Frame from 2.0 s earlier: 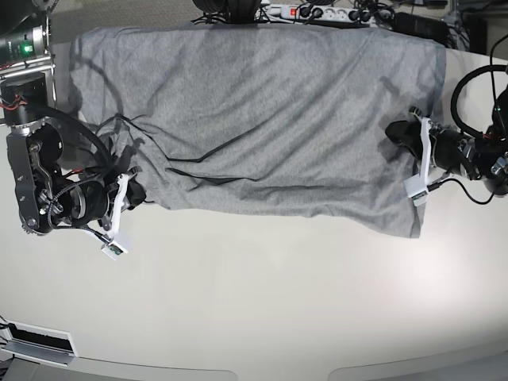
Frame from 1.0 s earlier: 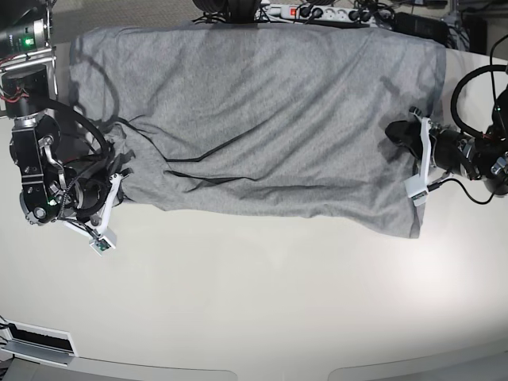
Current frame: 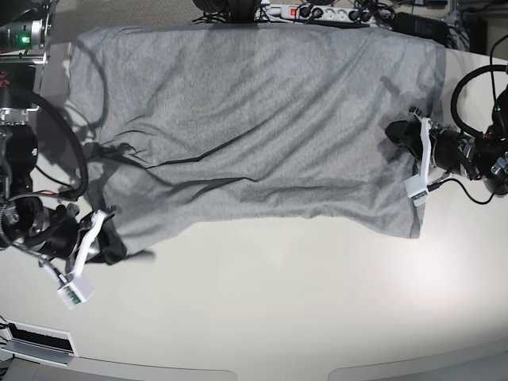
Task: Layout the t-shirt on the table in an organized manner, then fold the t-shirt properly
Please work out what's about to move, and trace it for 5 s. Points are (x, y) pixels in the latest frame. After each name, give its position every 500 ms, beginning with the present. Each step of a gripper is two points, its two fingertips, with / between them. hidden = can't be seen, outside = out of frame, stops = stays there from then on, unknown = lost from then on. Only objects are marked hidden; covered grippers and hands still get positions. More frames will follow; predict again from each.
grey t-shirt: (252, 125) (253, 126) (254, 126) (252, 130) (250, 132) (250, 132) (250, 132) (257, 136) (264, 139) (257, 142) (255, 144)
robot's left gripper: (396, 129)/(396, 129) (396, 129)/(396, 129) (397, 132)/(397, 131) (397, 132)/(397, 131) (415, 164)/(406, 153) (408, 172)/(408, 172) (394, 151)/(394, 151) (424, 171)/(424, 171) (411, 160)/(410, 159) (408, 167)/(408, 166) (400, 202)/(399, 201)
robot's right gripper: (129, 252)/(128, 252) (127, 263)/(126, 264) (155, 244)/(154, 245) (138, 311)/(122, 322) (138, 298)/(108, 314) (167, 195)/(166, 196) (162, 170)/(161, 171) (160, 168)/(159, 169) (170, 148)/(170, 148) (144, 172)/(144, 173) (136, 205)/(135, 206)

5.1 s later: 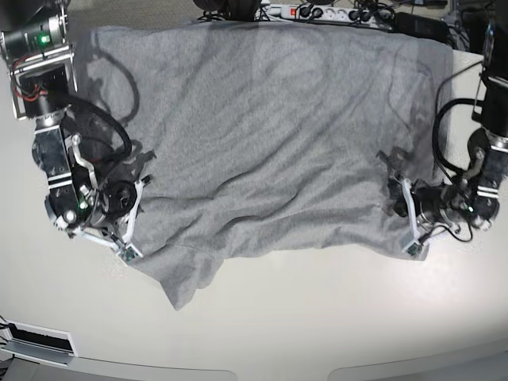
grey t-shirt: (255, 144) (255, 144) (255, 148) (256, 152) (256, 156) stops
robot's left gripper: (406, 205)/(405, 204) (386, 170)/(386, 170) (381, 125)/(381, 125) (381, 159)/(380, 159) (395, 195)/(395, 195) (398, 206)/(398, 206) (434, 201)/(434, 201) (470, 161)/(470, 161) (475, 124)/(464, 122) (453, 86)/(441, 84) (449, 74)/(445, 74)
robot's right gripper: (134, 214)/(133, 214) (165, 176)/(164, 177) (158, 157)/(158, 158) (152, 170)/(151, 170) (133, 230)/(132, 230) (173, 190)/(172, 191) (110, 141)/(109, 142) (101, 98)/(84, 102) (122, 93)/(107, 94) (117, 88)/(104, 89) (123, 64)/(111, 66)

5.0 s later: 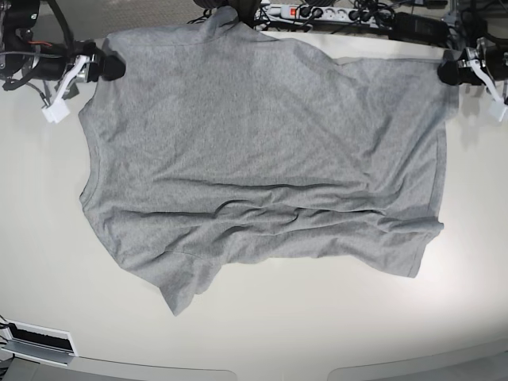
grey t-shirt: (256, 156) (256, 156) (256, 155) (256, 153) (256, 149) (256, 149) (256, 149) (256, 150) (257, 149) (260, 137) (263, 128)
robot's left gripper: (449, 74)/(445, 74) (447, 80)/(446, 80) (449, 80)/(449, 80) (465, 79)/(465, 79) (470, 79)/(469, 79) (468, 61)/(452, 60) (451, 56)/(437, 56) (433, 46)/(432, 46) (457, 66)/(457, 66) (476, 43)/(476, 42) (464, 24)/(464, 23)
robot's right gripper: (123, 64)/(111, 66) (128, 44)/(117, 46) (120, 47)/(118, 48) (112, 56)/(110, 57) (107, 50)/(105, 51) (107, 51)/(105, 52) (108, 52)/(107, 53) (108, 52)/(107, 53) (106, 46)/(104, 47) (100, 25)/(98, 27) (98, 17)/(96, 19)

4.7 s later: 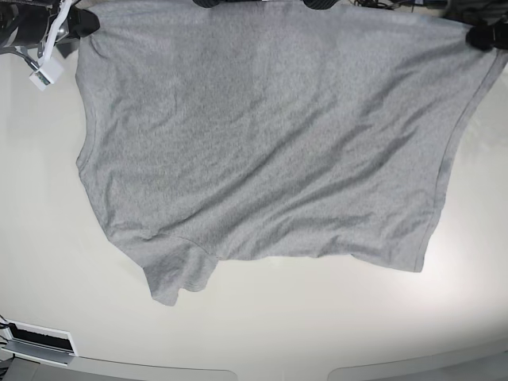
grey t-shirt: (262, 133) (264, 125) (257, 143) (254, 157) (252, 160) (252, 164) (251, 164) (250, 164) (250, 164) (250, 164) (253, 169)
robot's left gripper: (479, 34)/(478, 34) (463, 15)/(463, 15) (467, 75)/(466, 75) (452, 101)/(451, 100) (461, 112)/(460, 111) (466, 133)/(465, 132) (476, 141)/(455, 128) (476, 135)/(454, 123) stops
robot's right gripper: (98, 24)/(96, 26) (97, 7)/(96, 9) (91, 40)/(89, 41) (90, 95)/(88, 96) (105, 110)/(103, 111) (105, 125)/(103, 126) (109, 145)/(92, 156) (135, 81)/(123, 91) (150, 51)/(132, 59) (158, 52)/(157, 52) (156, 111)/(155, 113)

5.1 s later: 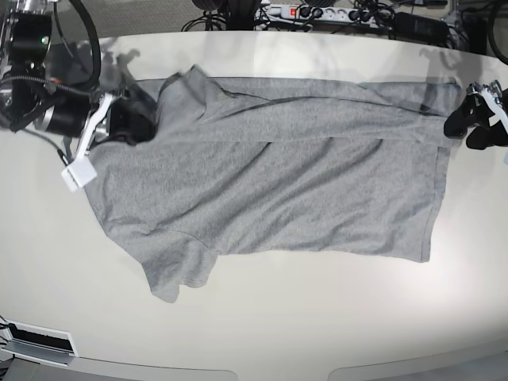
grey t-shirt: (253, 170) (254, 171) (254, 171) (254, 171) (254, 171) (254, 171) (255, 173) (252, 152) (250, 139) (250, 126) (250, 122)
robot's left gripper: (472, 136)/(451, 124) (472, 136)/(451, 123) (473, 136)/(453, 124) (477, 134)/(456, 122) (469, 135)/(464, 132) (428, 111)/(428, 111) (420, 95)/(420, 95) (415, 70)/(415, 70) (417, 45)/(417, 45) (428, 22)/(428, 22) (433, 68)/(433, 68)
robot's right gripper: (155, 133)/(154, 134) (150, 186)/(148, 187) (151, 232)/(122, 242) (125, 162)/(100, 176) (112, 122)/(101, 128) (144, 118)/(143, 118) (141, 121)/(141, 121) (134, 77)/(134, 78) (127, 65)/(126, 66) (121, 58)/(121, 59) (122, 63)/(116, 68)

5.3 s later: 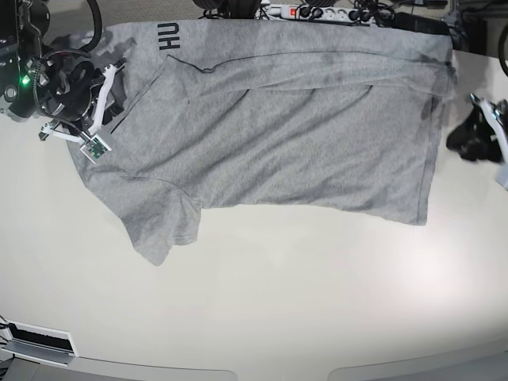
grey t-shirt: (249, 119) (249, 119) (249, 119) (249, 119) (249, 119) (249, 119) (250, 119) (251, 121) (256, 129) (258, 168) (259, 190)
robot's left gripper: (466, 145)/(453, 135) (502, 201)/(489, 202) (458, 197)/(443, 199) (434, 194)/(418, 196) (435, 193)/(419, 194) (418, 185)/(417, 186) (420, 185)/(419, 185) (419, 186)/(418, 186) (432, 196)/(431, 196) (450, 268)/(449, 269) (437, 212)/(436, 212)
robot's right gripper: (125, 108)/(116, 116) (138, 110)/(128, 118) (140, 109)/(131, 118) (140, 110)/(131, 118) (140, 110)/(131, 119) (122, 168)/(93, 181) (118, 215)/(95, 218) (136, 198)/(116, 199) (132, 231)/(131, 232) (129, 281)/(128, 282) (123, 239)/(121, 240)

